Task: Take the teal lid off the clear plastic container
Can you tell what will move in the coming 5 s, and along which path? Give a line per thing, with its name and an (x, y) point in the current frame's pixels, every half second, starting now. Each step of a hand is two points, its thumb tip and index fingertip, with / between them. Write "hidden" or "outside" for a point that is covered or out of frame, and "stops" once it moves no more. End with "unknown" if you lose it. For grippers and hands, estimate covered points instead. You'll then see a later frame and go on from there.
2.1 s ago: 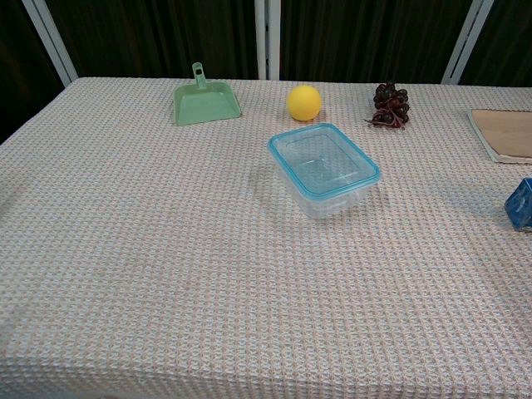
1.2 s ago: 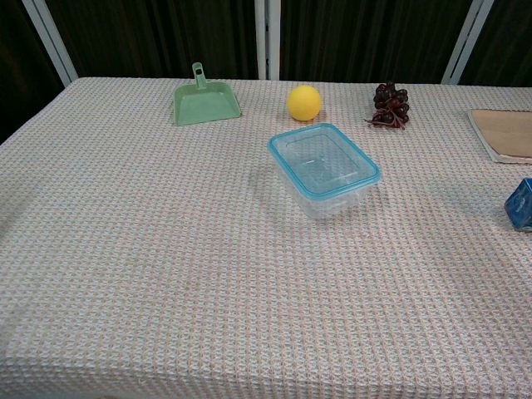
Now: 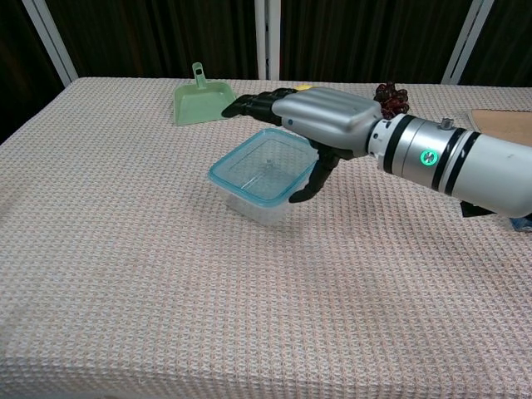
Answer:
teal lid: (268, 167) (266, 169) (266, 169) (277, 180) (287, 187) (276, 184) (250, 175) (250, 175) (250, 175) (252, 175) (256, 175)
clear plastic container: (268, 178) (266, 180) (266, 180) (277, 190) (287, 198) (276, 195) (250, 186) (250, 186) (250, 186) (252, 186) (256, 185)
left robot hand: outside outside outside outside outside outside outside (159, 187)/(223, 94) (203, 203)/(263, 126) (216, 208)/(268, 138) (222, 209)/(267, 141)
right robot hand: (290, 200)/(223, 115) (272, 144)/(222, 81) (265, 107)/(229, 96) (304, 128)/(265, 106) (351, 174)/(300, 116) (351, 211)/(286, 121) (313, 196)/(250, 106) (476, 121)/(455, 2) (491, 134)/(462, 5) (474, 158)/(434, 28) (427, 185)/(384, 79)

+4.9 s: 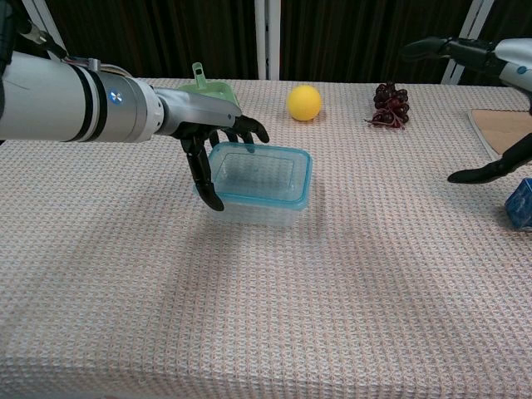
teal lid: (255, 175) (258, 175) (261, 175) (260, 175) (260, 172) (262, 168) (265, 160) (265, 149) (289, 123) (372, 98) (400, 140)
clear plastic container: (255, 185) (258, 185) (260, 185) (260, 185) (259, 185) (261, 188) (264, 187) (260, 181) (253, 179) (246, 178) (246, 178)
left robot hand: (221, 209)/(267, 140) (228, 209)/(269, 145) (231, 209)/(271, 145) (231, 210)/(270, 145) (230, 211)/(269, 146) (235, 213)/(272, 148) (236, 212)/(275, 139) (227, 203)/(270, 127) (199, 185)/(241, 105) (127, 148)/(159, 63) (72, 141)/(94, 52)
right robot hand: (449, 179)/(400, 55) (342, 210)/(322, 174) (306, 218)/(294, 186) (302, 217)/(293, 186) (299, 210)/(293, 177) (298, 198)/(294, 168) (290, 179)/(287, 165) (290, 167)/(296, 158) (318, 142)/(328, 133) (396, 121)/(406, 112) (438, 151)/(428, 108)

